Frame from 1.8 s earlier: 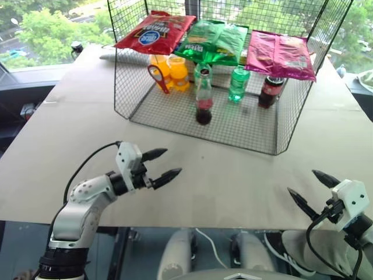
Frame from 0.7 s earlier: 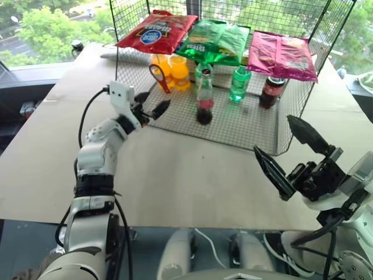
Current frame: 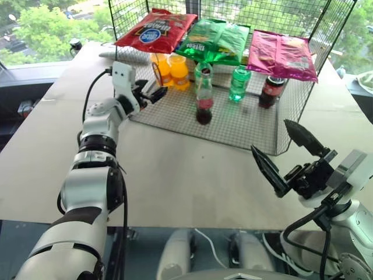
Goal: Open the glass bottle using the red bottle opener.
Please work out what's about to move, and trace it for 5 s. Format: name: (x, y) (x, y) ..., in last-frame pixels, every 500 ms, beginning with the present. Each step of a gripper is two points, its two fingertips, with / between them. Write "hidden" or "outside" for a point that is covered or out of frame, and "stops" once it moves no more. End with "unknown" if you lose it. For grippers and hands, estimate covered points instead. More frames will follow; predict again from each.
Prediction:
red bottle opener: (157, 75) (158, 75) (159, 75) (159, 75) (171, 94) (192, 118) (206, 132) (206, 133) (206, 134) (215, 135) (237, 139)
left gripper: (148, 80)/(168, 87) (145, 74)/(165, 82) (152, 74)/(162, 79) (157, 76)/(161, 78) (169, 94)/(173, 97) (190, 118)/(193, 121) (205, 130)/(207, 134) (205, 132)/(207, 136) (205, 133)/(207, 137) (202, 123)/(201, 138) (195, 103)/(204, 119)
right gripper: (251, 145)/(284, 120) (252, 149)/(285, 125) (253, 153)/(287, 128) (254, 154)/(287, 131) (239, 161)/(267, 136) (221, 163)/(242, 138) (213, 155)/(227, 137) (207, 153)/(217, 142) (201, 152)/(206, 147) (209, 150)/(213, 147) (230, 150)/(235, 147)

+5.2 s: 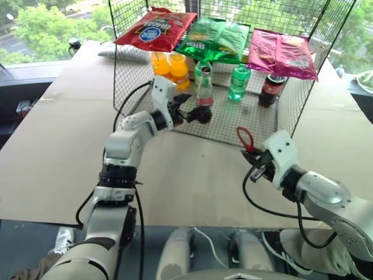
red bottle opener: (247, 142) (254, 143) (254, 144) (256, 143) (259, 143) (265, 148) (266, 149) (263, 145) (257, 139) (244, 128) (237, 125)
glass cola bottle: (205, 98) (205, 97) (205, 97) (206, 97) (203, 109) (206, 145) stops
red metal bottle cap: (206, 70) (207, 69) (206, 69) (205, 68) (200, 78) (207, 119) (209, 123) (208, 123) (210, 121) (212, 122) (209, 123)
left gripper: (192, 94)/(210, 107) (195, 79)/(213, 91) (201, 81)/(216, 91) (206, 83)/(218, 91) (205, 93)/(216, 108) (210, 129)/(218, 146) (210, 124)/(219, 150) (207, 121)/(218, 148) (210, 123)/(216, 140) (211, 124)/(216, 137) (210, 126)/(218, 146)
right gripper: (241, 150)/(246, 148) (247, 152)/(253, 149) (247, 153)/(253, 150) (249, 153)/(255, 150) (253, 153)/(259, 150) (258, 157)/(264, 155) (259, 158)/(265, 155) (256, 155)/(262, 152) (253, 149)/(259, 145) (243, 138)/(250, 133) (237, 134)/(244, 129)

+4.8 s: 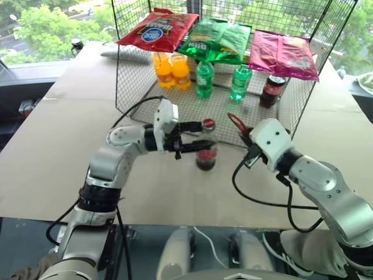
red bottle opener: (240, 125) (234, 125) (234, 125) (230, 126) (223, 124) (219, 122) (217, 122) (217, 122) (221, 120) stops
red metal bottle cap: (209, 123) (209, 123) (209, 123) (209, 123) (208, 121) (208, 121) (209, 121) (210, 120) (215, 120) stops
left gripper: (210, 126)/(216, 142) (211, 125)/(221, 152) (216, 127)/(222, 148) (218, 128)/(223, 146) (218, 128)/(223, 145) (217, 127)/(223, 144) (217, 127)/(223, 144) (218, 127)/(224, 143) (220, 127)/(227, 144) stops
right gripper: (239, 134)/(246, 129) (235, 134)/(241, 129) (234, 134)/(241, 128) (231, 131)/(237, 126) (227, 126)/(230, 121) (225, 121)/(228, 117) (225, 120)/(228, 116) (226, 118)/(229, 113) (230, 113)/(233, 108) (233, 108)/(236, 103) (230, 108)/(232, 103)

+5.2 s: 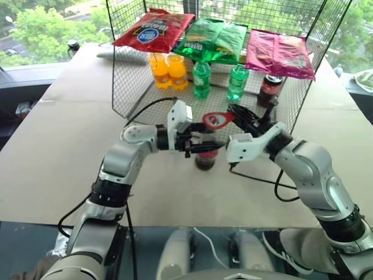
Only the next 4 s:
red bottle opener: (219, 120) (227, 121) (239, 123) (240, 142) (244, 161) (242, 164) (240, 164) (241, 164) (243, 164)
red metal bottle cap: (213, 120) (204, 126) (194, 134) (187, 138) (188, 138) (188, 138) (186, 138) (188, 160) (192, 155)
left gripper: (218, 127)/(226, 144) (216, 127)/(223, 144) (214, 127)/(220, 144) (213, 127)/(218, 144) (213, 126)/(218, 143) (213, 127)/(219, 144) (212, 127)/(217, 144) (205, 122)/(215, 148) (181, 134)/(190, 158)
right gripper: (227, 109)/(230, 104) (233, 116)/(236, 111) (242, 125)/(246, 119) (235, 152)/(240, 149) (235, 174)/(239, 171) (240, 176)/(257, 168) (246, 181)/(266, 165) (249, 182)/(269, 164) (260, 181)/(282, 160)

